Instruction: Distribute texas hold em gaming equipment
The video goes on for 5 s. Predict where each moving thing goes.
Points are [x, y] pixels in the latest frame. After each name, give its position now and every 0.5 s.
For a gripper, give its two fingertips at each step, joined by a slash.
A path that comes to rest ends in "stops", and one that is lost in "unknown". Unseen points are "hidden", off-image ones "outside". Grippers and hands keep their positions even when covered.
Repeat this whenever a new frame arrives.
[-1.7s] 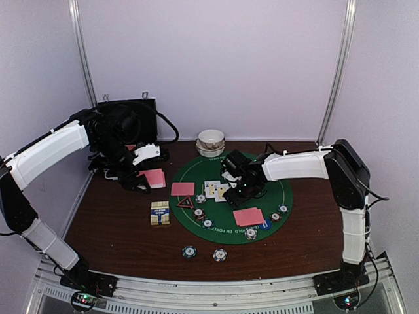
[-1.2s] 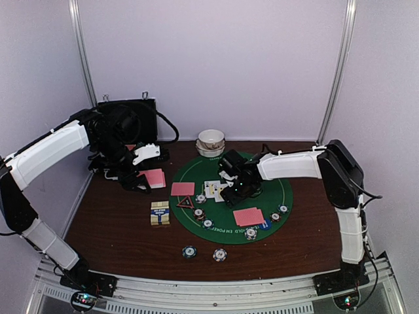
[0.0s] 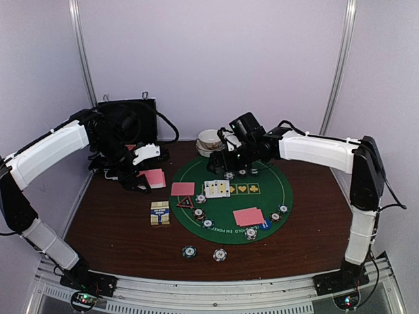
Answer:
red-backed playing card: [151, 177] [151, 177] [152, 177] [154, 176] [158, 176] [162, 175] [165, 172] [181, 167] [209, 165] [230, 170] hidden
robot's right gripper: [207, 169]/[229, 166] [169, 168]/[183, 182] [153, 170]/[165, 188] [150, 175]/[159, 191] [159, 174]/[165, 185] [166, 173]/[170, 178] [169, 173]/[169, 173] [188, 161]/[188, 161] [216, 166]/[216, 166] [236, 172]/[236, 172] [231, 185]/[231, 185]

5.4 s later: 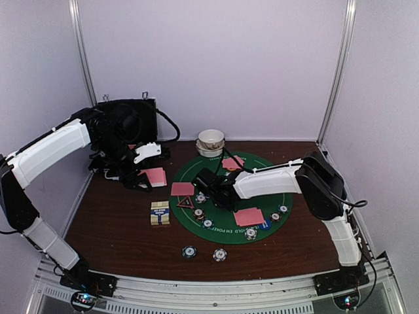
red-backed playing card: [153, 176] [153, 176] [153, 176] [153, 176] [153, 177] [155, 177] [156, 177] [156, 177] [157, 177] [162, 177] [162, 176]
robot's right gripper: [227, 196]/[231, 182] [232, 199]/[240, 180] [229, 158]/[254, 151] [193, 163]/[212, 173] [174, 171]/[190, 187] [171, 174]/[187, 192] [162, 174]/[175, 192] [154, 172]/[164, 189] [158, 175]/[166, 189] [165, 174]/[169, 182] [170, 173]/[171, 173]

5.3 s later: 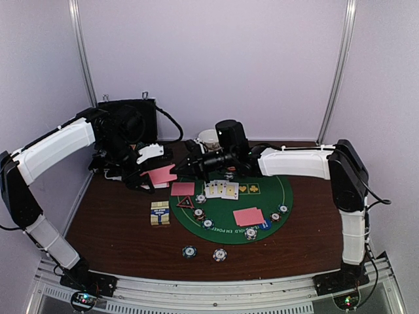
red-backed playing card: [162, 175] [187, 166] [228, 167] [245, 179] [245, 183] [246, 185] stops
robot's right gripper: [172, 173]/[172, 173] [194, 161]/[194, 161] [241, 165]/[241, 165] [252, 179]/[252, 179] [251, 179]/[251, 179] [254, 181]/[255, 181] [255, 182]/[260, 185] [251, 174]/[262, 179] [201, 156]/[219, 167] [166, 170]/[182, 186] [152, 172]/[167, 189]

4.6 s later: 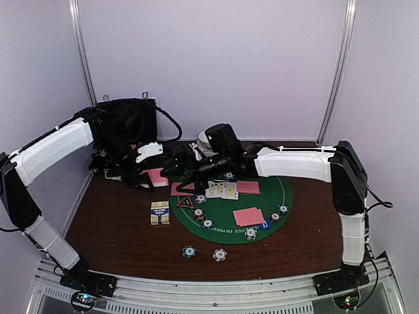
red-backed playing card: [153, 176] [154, 175] [154, 175] [158, 175] [163, 174] [165, 174] [165, 172] [182, 168] [227, 170] [243, 188] [243, 192]
robot's right gripper: [162, 174]/[177, 189] [150, 172]/[164, 189] [145, 173]/[155, 189] [153, 172]/[160, 185] [161, 171]/[168, 181] [165, 170]/[170, 179] [168, 172]/[169, 174] [182, 167]/[182, 167] [232, 170]/[232, 170] [245, 190]/[245, 190] [246, 190]/[246, 190]

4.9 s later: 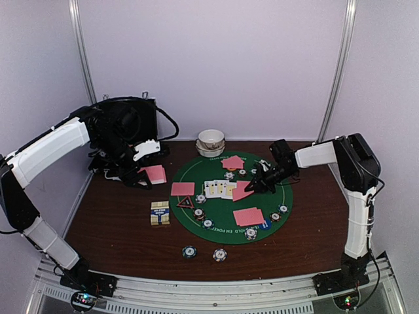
deck of red-backed cards: [153, 175] [153, 175] [138, 182] [130, 199] [130, 217] [135, 222] stops
robot's left gripper: [149, 173]/[151, 188] [149, 173]/[151, 188] [142, 175]/[144, 190] [123, 203]/[126, 217] [128, 214]/[130, 227] [133, 213]/[136, 232] [132, 189]/[139, 208] [104, 167]/[122, 176] [108, 180]/[126, 185] stops
robot's right gripper: [246, 190]/[246, 190] [248, 189]/[253, 192] [253, 182]/[266, 187] [258, 159]/[278, 166] [264, 164]/[283, 172] [266, 165]/[286, 173] [274, 160]/[295, 167] [312, 168]/[337, 170] [322, 174]/[346, 175] [327, 171]/[350, 175] [316, 170]/[338, 172]

